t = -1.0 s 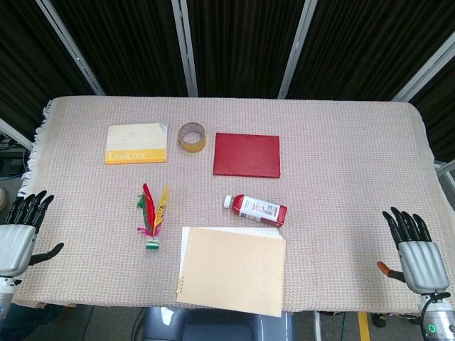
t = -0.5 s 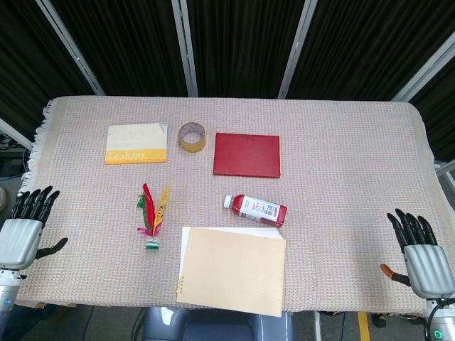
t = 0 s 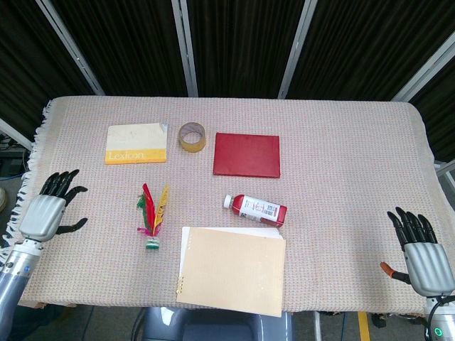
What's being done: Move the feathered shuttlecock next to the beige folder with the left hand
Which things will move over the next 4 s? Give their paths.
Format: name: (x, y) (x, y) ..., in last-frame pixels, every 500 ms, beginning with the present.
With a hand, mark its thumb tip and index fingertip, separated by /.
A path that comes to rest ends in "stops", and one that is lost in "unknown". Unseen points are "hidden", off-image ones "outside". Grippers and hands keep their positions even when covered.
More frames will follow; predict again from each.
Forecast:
feathered shuttlecock: (153, 217) (153, 217) (153, 217) (155, 217) (159, 220) (166, 229) (181, 242) (165, 243) (161, 242)
left robot hand: (87, 219)/(87, 190) (126, 210)/(133, 185) (140, 208)/(148, 183) (146, 211)/(152, 193) (147, 213)/(147, 205) (158, 225)/(165, 208) (184, 242)/(206, 205) (183, 245)/(205, 199) (154, 232)/(165, 182)
right robot hand: (381, 263)/(388, 212) (380, 259)/(386, 208) (382, 255)/(391, 205) (384, 252)/(394, 202) (383, 252)/(393, 202) (383, 253)/(393, 203) (387, 253)/(398, 203) (385, 253)/(397, 204) (383, 254)/(393, 204)

